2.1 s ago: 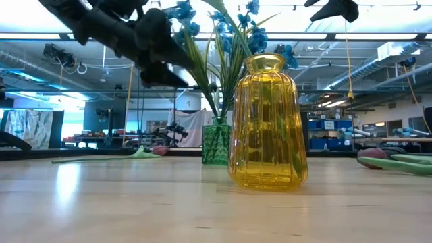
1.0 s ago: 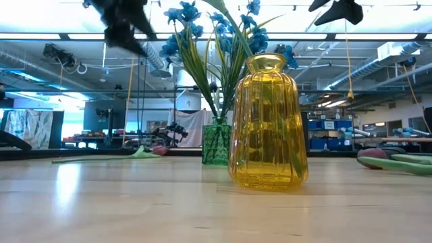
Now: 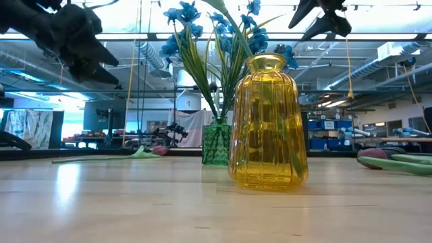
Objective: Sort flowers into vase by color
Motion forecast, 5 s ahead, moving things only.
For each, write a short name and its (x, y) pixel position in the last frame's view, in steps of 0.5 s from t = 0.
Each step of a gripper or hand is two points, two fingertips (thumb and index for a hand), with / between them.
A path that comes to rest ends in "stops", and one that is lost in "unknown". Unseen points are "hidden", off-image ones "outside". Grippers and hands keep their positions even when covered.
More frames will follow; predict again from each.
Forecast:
hand on the left: outside outside outside outside outside outside outside outside (429, 130)/(431, 136) (411, 130)/(413, 139) (381, 133)/(383, 143)
robot's left gripper: (119, 82)/(118, 64) (109, 91)/(117, 78) (99, 120)/(119, 107) (101, 133)/(124, 125) (115, 142)/(136, 137) (115, 145)/(134, 144) (112, 152)/(131, 152) (115, 155)/(135, 157) (123, 156)/(138, 156) (124, 158)/(134, 159) (126, 159)/(134, 159)
robot's right gripper: (290, 27)/(301, 40) (296, 28)/(307, 41) (300, 22)/(311, 36) (301, 19)/(312, 34) (300, 19)/(311, 34) (300, 20)/(311, 34) (300, 21)/(311, 34) (300, 21)/(311, 34) (300, 21)/(310, 34) (306, 13)/(315, 27) (311, 9)/(321, 23)

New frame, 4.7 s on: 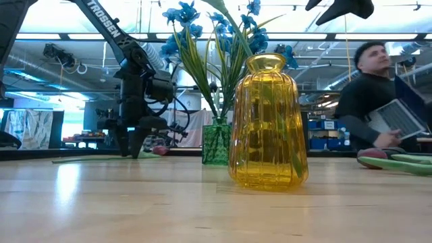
pink tulip: (132, 155) (132, 155) (135, 149) (139, 129) (135, 91) (139, 48) (164, 10) hidden hidden hidden (236, 7)
hand on the left: (400, 131)/(400, 140) (369, 135)/(372, 145) (357, 137)/(360, 147) (369, 133)/(370, 143) (390, 126)/(392, 139) (379, 127)/(381, 139) (354, 134)/(356, 146) (350, 137)/(353, 148) (357, 136)/(359, 147) (356, 136)/(358, 148) (360, 135)/(361, 146)
hand on the right: outside outside outside (429, 93)/(431, 98) outside (420, 97)/(430, 100) (429, 88)/(431, 94) outside (425, 138)/(431, 145) (421, 88)/(430, 85) (427, 87)/(431, 90)
robot's left gripper: (125, 159)/(134, 159) (128, 159)/(131, 159) (126, 157)/(126, 157) (136, 127)/(136, 127) (133, 95)/(133, 95) (159, 34)/(159, 34) outside outside outside outside outside
robot's right gripper: (308, 11)/(317, 25) (312, 9)/(322, 23) (318, 8)/(327, 22) (324, 7)/(333, 20) (325, 8)/(333, 20) (322, 4)/(330, 18) outside outside outside outside outside

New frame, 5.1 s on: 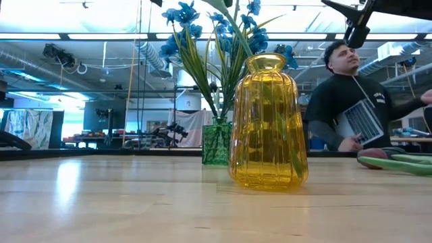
pink tulip: (236, 7) (243, 10) (247, 11) (252, 12) (263, 13) (272, 18) (269, 23) (269, 25) (272, 28) (275, 64) (275, 64)
hand on the left: (361, 134)/(362, 146) (358, 137)/(360, 148) (342, 134)/(344, 145) (331, 129)/(333, 140) (327, 134)/(328, 144) (334, 138)/(334, 147) (361, 137)/(360, 146) (375, 135)/(375, 144) (373, 136)/(376, 143) (351, 136)/(351, 146) outside
hand on the right: (429, 90)/(431, 95) (426, 116)/(431, 120) (425, 149)/(431, 151) outside outside outside outside outside outside outside (369, 148)/(375, 154)
robot's right gripper: outside/(321, 1) outside/(320, 8) outside/(321, 12) outside/(323, 8) outside/(324, 7) outside/(324, 7) outside/(324, 7) outside/(324, 7) outside/(324, 6) outside/(327, 2) outside/(327, 2)

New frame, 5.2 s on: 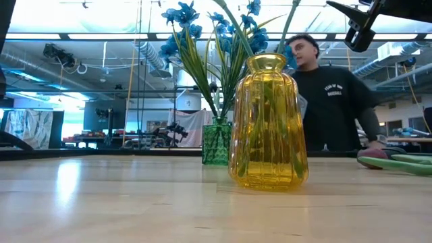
hand on the left: outside outside (342, 132)/(342, 144) (381, 128)/(379, 142) outside outside outside outside outside outside outside
robot's left gripper: outside outside (168, 12)/(167, 4) (137, 68)/(138, 60) (132, 99)/(133, 92) (133, 104)/(133, 98) (133, 105)/(133, 98) (131, 107)/(131, 101) stops
robot's right gripper: outside/(327, 2) outside/(328, 17) outside/(327, 17) outside/(322, 24) (333, 28)/(333, 44) (380, 65)/(387, 77) (408, 75)/(422, 81) outside outside outside outside

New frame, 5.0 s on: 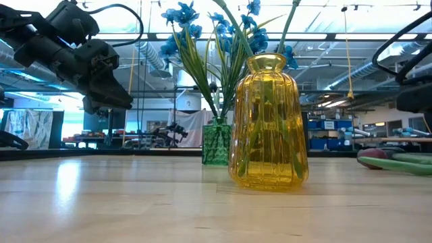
dark blue tulip: (408, 157) (410, 157) (407, 141) (401, 115) hidden hidden hidden hidden (246, 19) (246, 29) (251, 39)
robot's right gripper: outside outside outside outside (401, 76)/(402, 76) (340, 28)/(341, 28) (321, 1)/(322, 1) outside (253, 9)/(253, 9) (242, 32)/(242, 32) (240, 38)/(240, 38)

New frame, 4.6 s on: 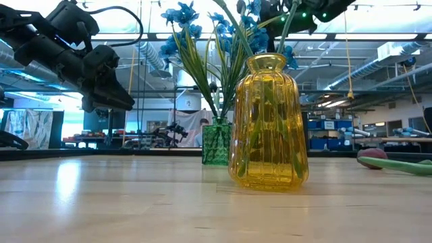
dark blue tulip: (246, 32) (252, 40) (262, 44) (263, 56) (260, 65) (257, 66) (255, 69) (257, 72) (258, 73) (255, 74) (253, 76)
robot's right gripper: (241, 34)/(241, 35) (241, 38)/(241, 38) (259, 43)/(259, 44) (259, 55)/(259, 55) (252, 62)/(252, 63) (251, 64)/(251, 65) (252, 68)/(252, 68) (243, 68)/(243, 69) (243, 76)/(243, 76) (237, 78)/(238, 80) (234, 84)/(237, 90)

